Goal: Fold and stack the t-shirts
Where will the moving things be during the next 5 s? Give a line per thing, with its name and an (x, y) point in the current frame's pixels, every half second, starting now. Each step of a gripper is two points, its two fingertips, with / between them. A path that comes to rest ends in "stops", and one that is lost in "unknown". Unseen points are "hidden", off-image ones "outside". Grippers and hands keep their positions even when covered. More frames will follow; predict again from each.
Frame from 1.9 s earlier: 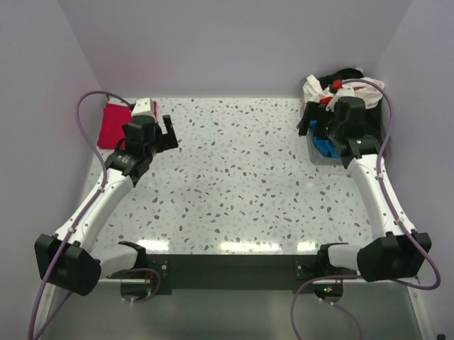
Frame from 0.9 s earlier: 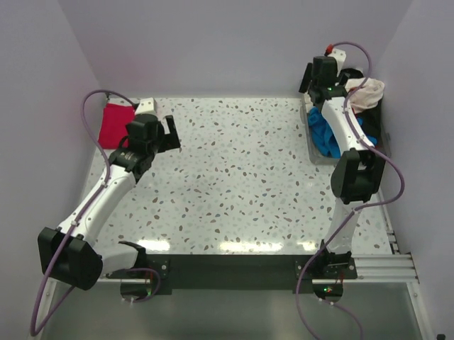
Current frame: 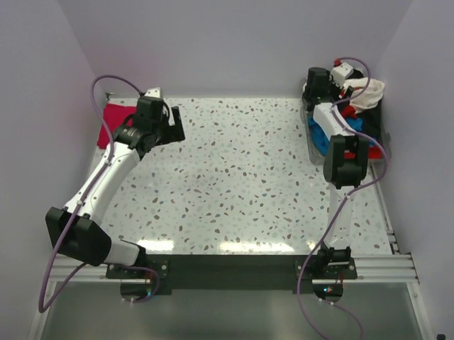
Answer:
red t-shirt: (346, 127) (346, 127) (346, 127) (346, 127) (346, 127) (346, 127) (348, 123) (352, 105) (352, 85) (326, 62) (279, 80)
blue t-shirt: (336, 133) (336, 133) (336, 133) (336, 133) (336, 133) (336, 133) (336, 133) (330, 139) stops
robot's left gripper: (156, 138)/(181, 133) (158, 164)/(182, 159) (160, 164)/(185, 159) (162, 168)/(186, 164) (164, 166)/(188, 162) (165, 165)/(188, 162) (166, 163)/(189, 159) (165, 158)/(188, 154) (163, 161)/(187, 157) (163, 159)/(186, 155) (162, 157)/(186, 152)
robot's right gripper: (334, 90)/(349, 101) (314, 65)/(332, 75) (325, 85)/(343, 93) (342, 95)/(360, 105) (332, 108)/(350, 119) (342, 114)/(342, 115) (363, 76)/(363, 76) (386, 31)/(386, 31) outside outside outside

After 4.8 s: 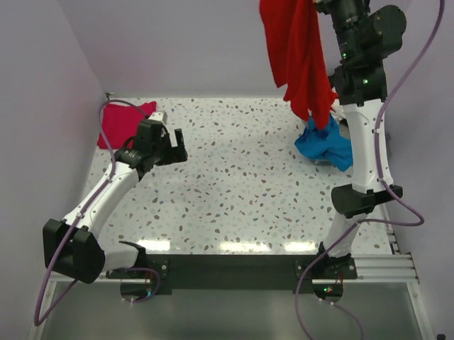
red t-shirt: (298, 50) (249, 127) (216, 180) (216, 181) (215, 181) (224, 171) (238, 161) (240, 159) (239, 159) (237, 159) (228, 162)
robot's left gripper: (163, 158)/(186, 154) (160, 154)/(184, 149) (155, 163)/(179, 158) (160, 185)/(183, 180) (170, 200)/(193, 197) (180, 186)/(202, 184) (183, 177)/(205, 180) (197, 191)/(213, 197) (203, 197)/(205, 199) (172, 170)/(172, 170) (144, 149)/(144, 149)
robot's right gripper: outside outside (262, 154)/(281, 158) (226, 154)/(244, 154) (223, 163)/(233, 163) (237, 159)/(237, 159) (252, 140)/(252, 140) (251, 147)/(251, 147) (251, 147)/(251, 147) (256, 138)/(256, 138) (275, 146)/(275, 146)

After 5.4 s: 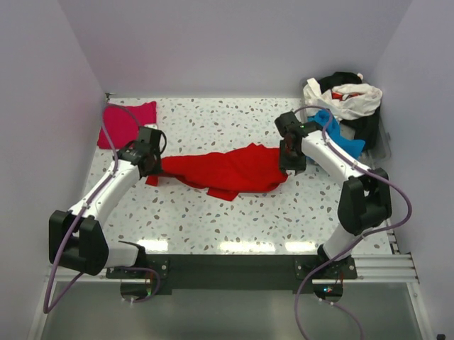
robot's right gripper: (285, 173)/(294, 173) (252, 136)/(260, 137) (248, 141)/(255, 142) (254, 145)/(262, 145) (258, 148)/(260, 148) (266, 136)/(266, 136) (285, 160)/(285, 160) (289, 185)/(289, 185) (280, 179)/(286, 180) (284, 180)/(293, 183) (280, 181)/(287, 184)

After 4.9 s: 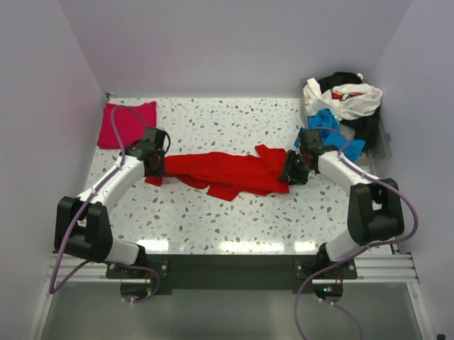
red t-shirt: (226, 172) (226, 172) (226, 170) (227, 153) (226, 122) (233, 115) (242, 119) (229, 131) (220, 72) (223, 107) (225, 142)
robot's left gripper: (157, 174)/(157, 174) (156, 174)/(156, 174) (154, 169)/(154, 169) (148, 126)/(148, 126) (134, 64)/(134, 64) (104, 32)/(104, 32) (96, 11)/(96, 11) (154, 36)/(154, 36) (110, 4)/(110, 4) outside (142, 19)/(142, 19)
robot's right gripper: (280, 180)/(288, 183) (284, 184)/(285, 184) (289, 170)/(289, 170) (300, 127)/(300, 127) (316, 65)/(316, 65) (354, 32)/(354, 32) (379, 28)/(379, 28) (312, 57)/(312, 57) (331, 35)/(331, 35) (400, 31)/(400, 31) (358, 47)/(358, 47)

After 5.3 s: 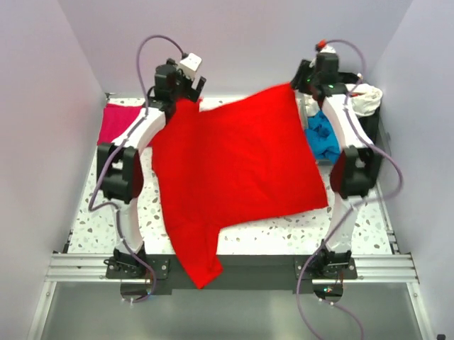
red t-shirt: (227, 166) (216, 172) (213, 172) (214, 167) (216, 158) (219, 151) (219, 151) (219, 151) (219, 149) (219, 145) (221, 139)
robot's left gripper: (178, 73)/(200, 84) (168, 83)/(193, 89) (164, 143)/(187, 143) (166, 157)/(188, 156) (172, 138)/(192, 137) (174, 128)/(194, 128) (163, 147)/(185, 144) (160, 180)/(182, 176) (161, 169)/(183, 166) (166, 154)/(188, 152) (170, 143)/(191, 142)
robot's right gripper: (293, 81)/(303, 84) (270, 104)/(292, 108) (227, 147)/(246, 145) (233, 152)/(253, 150) (239, 145)/(259, 145) (239, 142)/(259, 141) (212, 163)/(231, 156) (201, 214)/(215, 203) (205, 200)/(220, 191) (226, 176)/(241, 172) (229, 155)/(243, 153)

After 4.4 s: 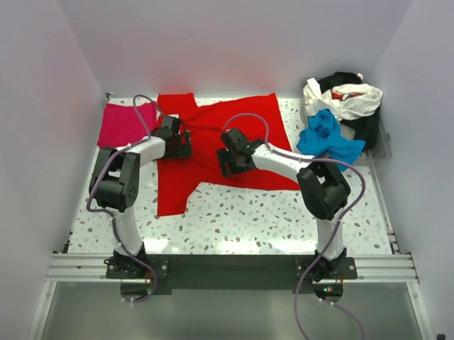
robot's left gripper: (165, 157)/(187, 154) (169, 145)/(190, 144) (165, 145)/(187, 143) (154, 174)/(177, 168) (145, 193)/(167, 183) (137, 195)/(157, 182) (138, 193)/(157, 181) (143, 192)/(161, 183) (160, 196)/(180, 191) (178, 186)/(197, 182) (185, 183)/(203, 178)
robot's right gripper: (224, 175)/(239, 171) (228, 160)/(243, 158) (222, 154)/(240, 150) (189, 175)/(202, 169) (186, 187)/(199, 181) (182, 187)/(192, 183) (188, 189)/(188, 189) (200, 185)/(200, 185) (219, 185)/(219, 185) stops

